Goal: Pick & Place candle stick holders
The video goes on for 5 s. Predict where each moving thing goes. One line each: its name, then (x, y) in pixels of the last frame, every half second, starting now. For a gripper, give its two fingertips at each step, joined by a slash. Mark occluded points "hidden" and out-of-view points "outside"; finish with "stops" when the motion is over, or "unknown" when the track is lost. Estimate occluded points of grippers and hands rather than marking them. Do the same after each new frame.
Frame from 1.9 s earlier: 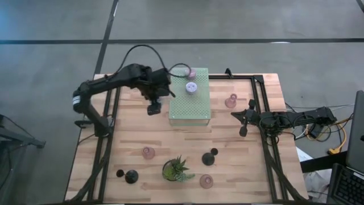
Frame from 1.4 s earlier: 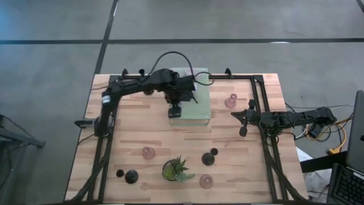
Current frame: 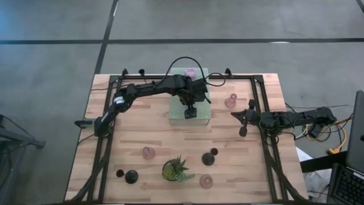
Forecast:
robot's left gripper: (192, 100)/(194, 112) (192, 98)/(193, 110) (190, 98)/(192, 110) (197, 86)/(199, 100) (201, 75)/(205, 87) (199, 73)/(203, 85) (196, 74)/(200, 86) (195, 75)/(199, 87) (201, 81)/(203, 94) (200, 90)/(202, 103) (199, 92)/(201, 104)

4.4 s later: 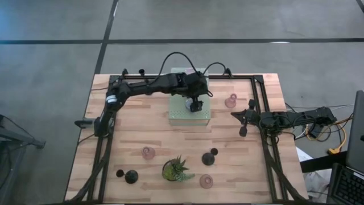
robot's left gripper: (201, 88)/(203, 101) (199, 91)/(201, 104) (198, 92)/(200, 105) (197, 80)/(200, 95) (157, 76)/(163, 90) (134, 86)/(142, 97) (131, 106)/(133, 118) (140, 95)/(147, 106) (141, 89)/(151, 96) (141, 90)/(149, 98) (139, 91)/(147, 100)

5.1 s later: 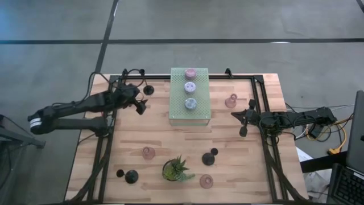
black candlestick holder: (146, 83) (146, 83) (146, 83) (146, 83) (146, 83) (146, 82) (147, 81) (148, 80) (156, 73) (166, 68) (173, 67)
robot's left gripper: (140, 90)/(148, 99) (139, 82)/(149, 87) (139, 75)/(150, 79) (140, 74)/(151, 77) (140, 72)/(149, 75) (143, 73)/(146, 74) (148, 75)/(148, 75) (149, 73)/(149, 73) (158, 67)/(158, 67) (171, 61)/(171, 61) (179, 60)/(179, 60)

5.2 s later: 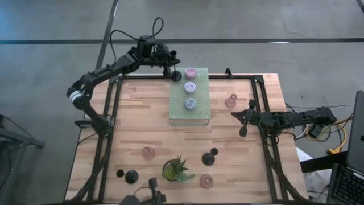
robot's left gripper: (179, 60)/(179, 60) (182, 61)/(182, 61) (182, 60)/(182, 61) (180, 58)/(182, 63) (162, 66)/(164, 74) (137, 89)/(136, 98) (157, 122)/(153, 132) (146, 126)/(142, 135) (118, 133)/(114, 140) (110, 147)/(107, 153) (120, 147)/(117, 153)

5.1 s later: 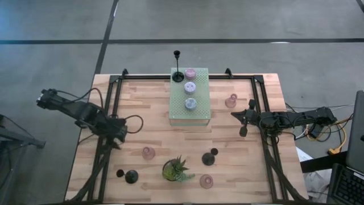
black candlestick holder: (210, 157) (210, 157) (210, 157) (210, 157) (210, 157) (210, 157) (210, 157) (210, 157) (210, 157) (210, 157) (202, 151)
robot's left gripper: (124, 143)/(121, 149) (142, 114)/(143, 122) stops
robot's right gripper: (231, 114)/(231, 114) (231, 114)/(231, 114) (231, 114)/(231, 114) (231, 113)/(231, 113) (240, 105)/(240, 105) (233, 121)/(233, 121) (227, 140)/(226, 139) (224, 145)/(221, 139) (217, 154)/(214, 149) (210, 157)/(208, 154) (200, 150)/(200, 149)

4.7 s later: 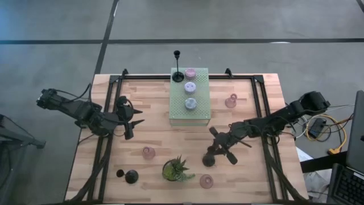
black candlestick holder: (209, 157) (198, 146) (176, 144) (168, 130) (164, 124) (164, 124) (164, 122) (164, 108) (169, 81) (175, 77) (176, 76)
robot's left gripper: (142, 112)/(144, 119) (142, 112)/(144, 119) (142, 112)/(144, 119) (147, 125)/(146, 133) (162, 122)/(161, 130) (168, 118)/(167, 125) (167, 119)/(167, 120) (167, 104)/(167, 105) (172, 75)/(172, 76) (178, 74)/(178, 74) (179, 71)/(179, 72)
robot's right gripper: (207, 156)/(206, 155) (194, 142)/(194, 142) (172, 138)/(172, 138) (162, 123)/(162, 122) (161, 116)/(161, 116) (161, 116)/(161, 116) (161, 116)/(161, 116) (179, 117)/(179, 109) (199, 108)/(201, 101) (212, 108)/(214, 103) (217, 107)/(219, 103)

